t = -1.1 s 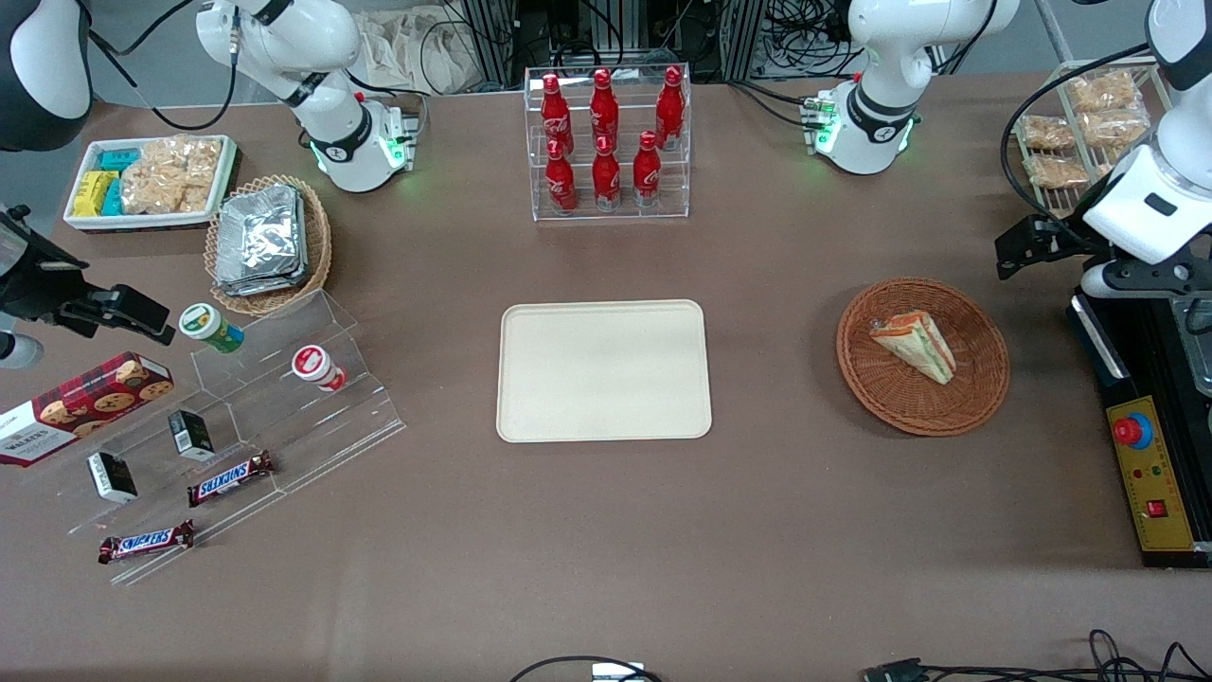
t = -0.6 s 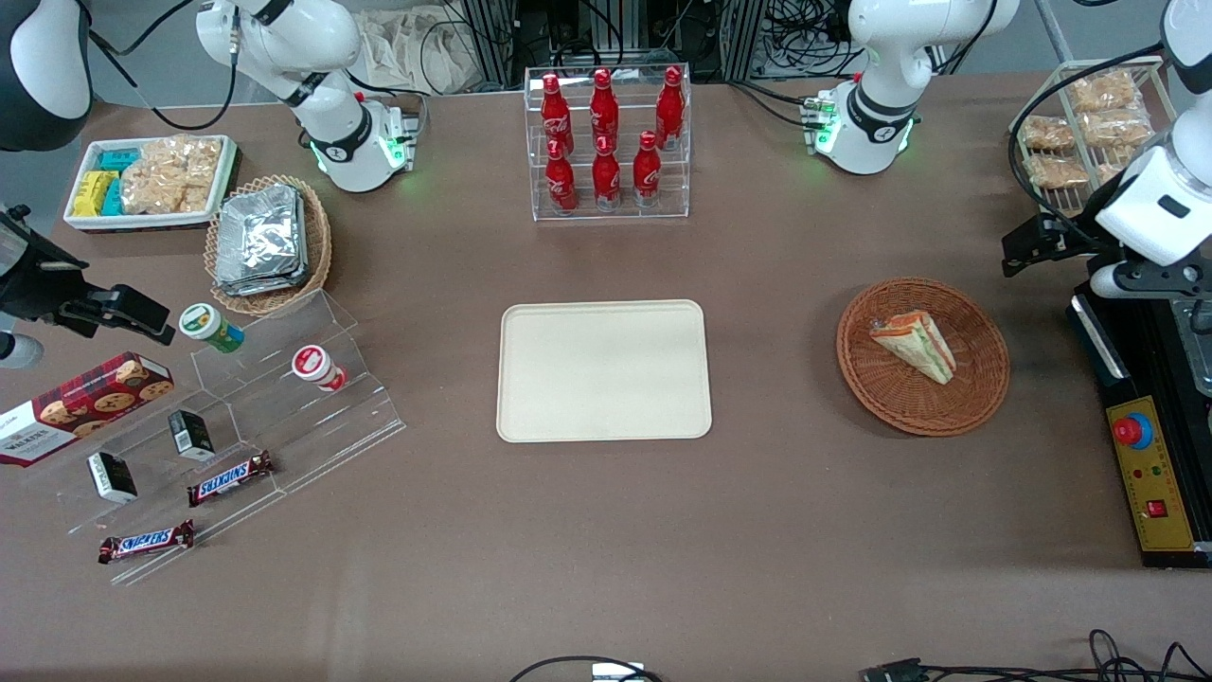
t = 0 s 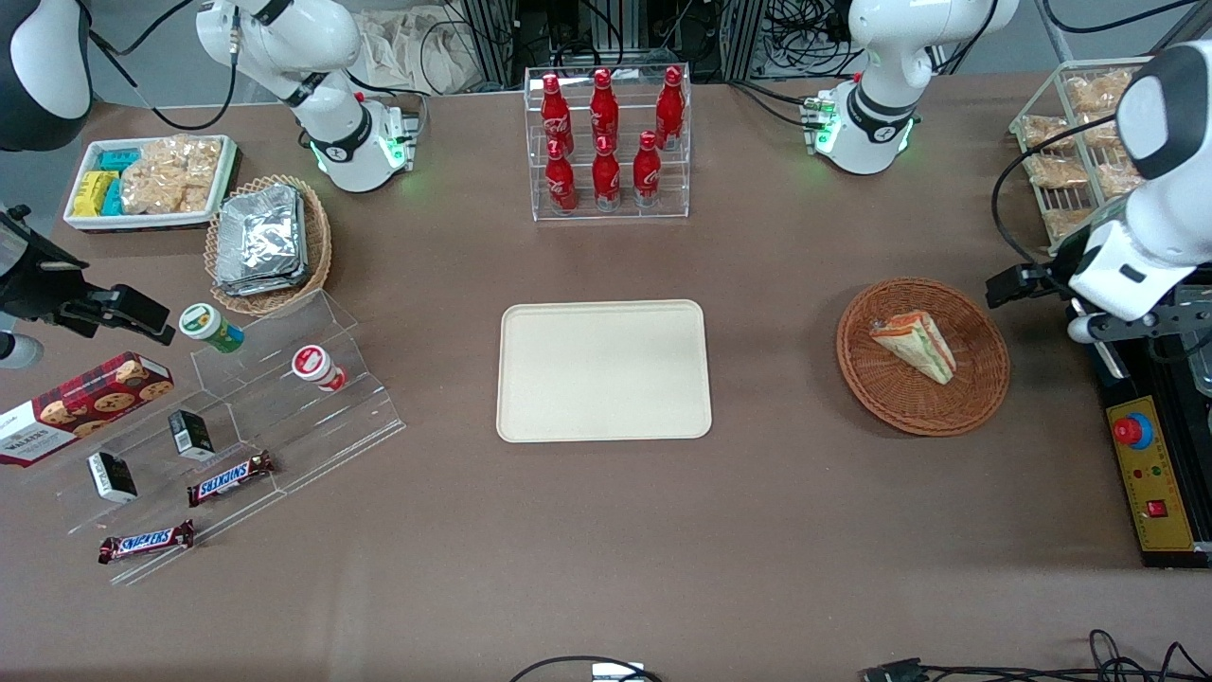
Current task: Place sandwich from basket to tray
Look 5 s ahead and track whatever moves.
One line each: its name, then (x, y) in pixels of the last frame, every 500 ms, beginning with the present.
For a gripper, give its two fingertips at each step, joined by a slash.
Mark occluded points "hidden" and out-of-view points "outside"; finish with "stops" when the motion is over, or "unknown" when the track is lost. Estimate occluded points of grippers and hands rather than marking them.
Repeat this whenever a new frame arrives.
wrapped triangular sandwich: (917, 345) (917, 345) (917, 345) (917, 345) (917, 345) (917, 345) (922, 352) (930, 362) (892, 364) (820, 358) (740, 350)
right gripper: (1079, 330)/(1129, 326) (1038, 342)/(1082, 331) (996, 354)/(1035, 335) (954, 358)/(989, 337) (939, 358)/(970, 335) (933, 355)/(958, 337) (933, 361)/(956, 344) (935, 369)/(958, 354) (892, 366)/(919, 355) (812, 355)/(843, 351) (725, 346)/(757, 347)

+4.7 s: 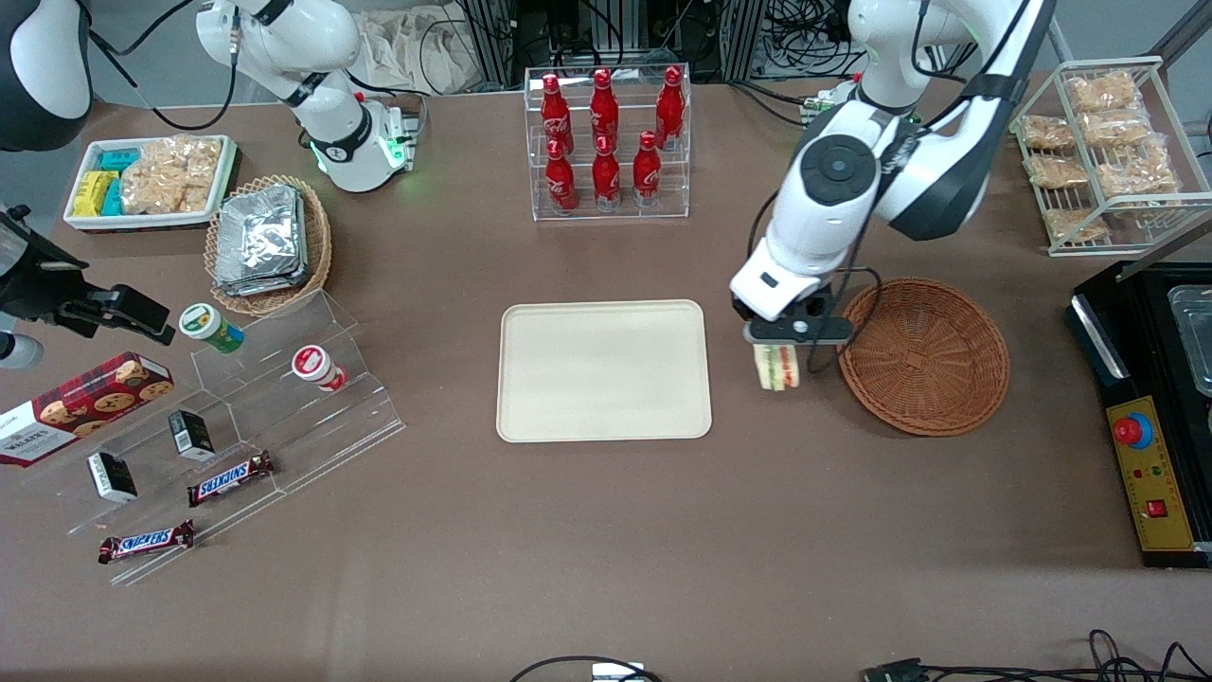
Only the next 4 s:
wrapped triangular sandwich: (776, 354) (706, 347) (668, 351) (661, 356) (660, 356) (659, 356) hidden (659, 356) (659, 356)
right gripper: (761, 349)/(795, 349) (693, 343)/(722, 345) (655, 349)/(681, 351) (648, 356)/(674, 358) (647, 356)/(674, 358) (644, 356)/(677, 358) (661, 388)/(700, 388) (769, 427)/(811, 422) (879, 433)/(922, 424)

